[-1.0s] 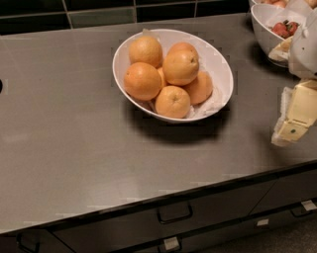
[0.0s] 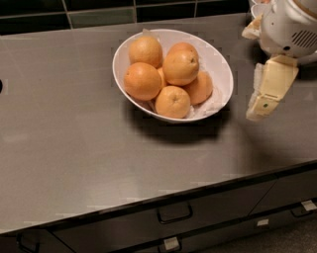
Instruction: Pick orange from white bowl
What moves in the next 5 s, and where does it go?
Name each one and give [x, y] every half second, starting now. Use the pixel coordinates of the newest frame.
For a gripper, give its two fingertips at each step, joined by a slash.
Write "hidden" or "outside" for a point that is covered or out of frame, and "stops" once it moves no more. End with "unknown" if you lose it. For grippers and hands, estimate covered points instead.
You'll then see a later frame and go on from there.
robot gripper: [253, 117]/[244, 34] [240, 107]/[231, 27] [236, 103]/[227, 26] [227, 96]/[216, 27] [220, 94]/[207, 29] [214, 93]/[201, 32] [206, 92]/[198, 37] [200, 91]/[195, 40] [197, 90]/[193, 42] [189, 92]/[184, 43] [187, 92]/[182, 45]

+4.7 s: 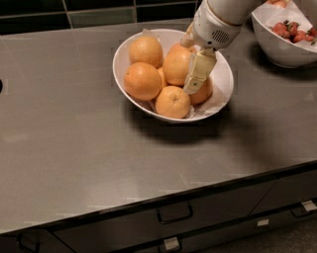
orange: [181, 67] [181, 67] [181, 67] [181, 66] [181, 66] [180, 66] [178, 66] [178, 66] [178, 66] [177, 65] [176, 62]
robot gripper: [188, 92]/[183, 44] [187, 91]/[182, 45] [187, 92]/[181, 46] [187, 92]/[180, 46] [185, 88]/[180, 46] [184, 85]/[179, 46] [181, 85]/[178, 46] [180, 85]/[177, 46] [180, 85]/[177, 46] [180, 84]/[177, 45] [179, 80]/[175, 42]

